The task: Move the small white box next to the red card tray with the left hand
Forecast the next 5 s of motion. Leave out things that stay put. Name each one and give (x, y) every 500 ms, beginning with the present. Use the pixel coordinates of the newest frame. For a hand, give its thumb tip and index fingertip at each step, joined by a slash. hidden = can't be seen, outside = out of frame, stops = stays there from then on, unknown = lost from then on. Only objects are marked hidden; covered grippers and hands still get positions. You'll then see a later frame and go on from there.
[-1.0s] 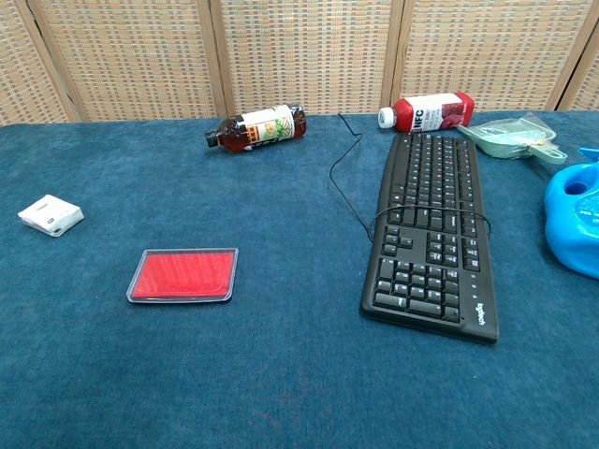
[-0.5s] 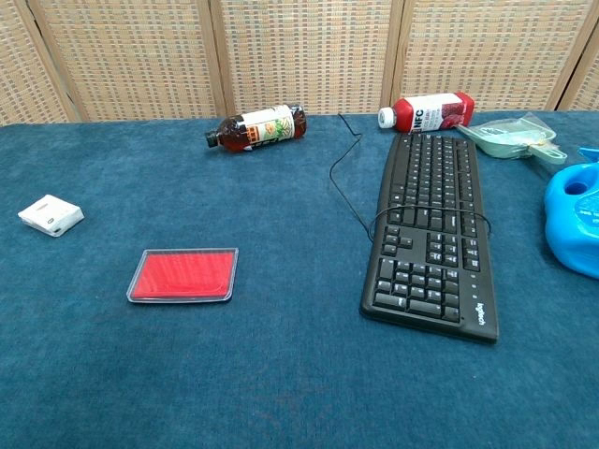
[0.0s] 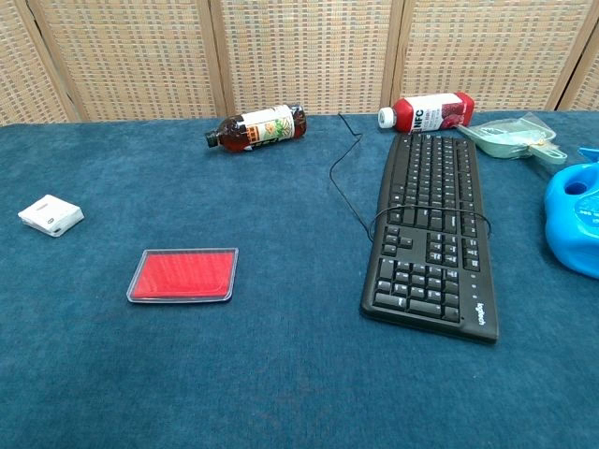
small white box: (51, 215) (51, 215) (51, 215) (51, 215) (51, 215) (50, 216) (45, 222) (50, 218) (57, 241) (44, 259) (84, 268)
left robot hand: outside outside (0, 206)/(26, 128) (10, 221)/(58, 151) (24, 230)/(72, 173) (34, 235)/(77, 188) (34, 238)/(62, 206) (42, 233)/(66, 203) (48, 258)/(75, 224) (37, 277)/(59, 240) (79, 284)/(96, 249)

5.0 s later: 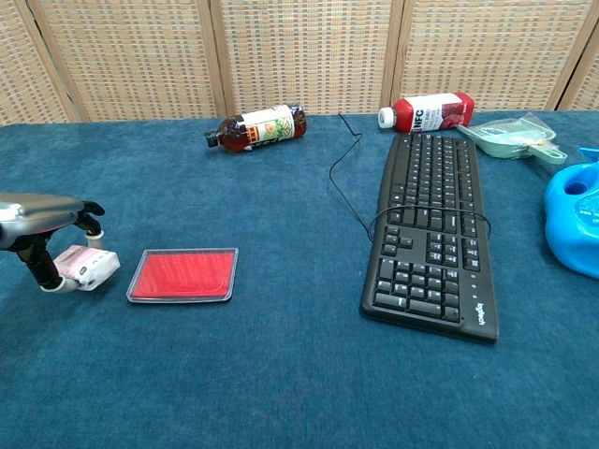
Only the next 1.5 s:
small white box: (84, 268) (106, 266) stops
left robot hand: (79, 284)/(96, 249) (101, 283)/(116, 247) (116, 283)/(143, 213) (81, 251)/(106, 156)

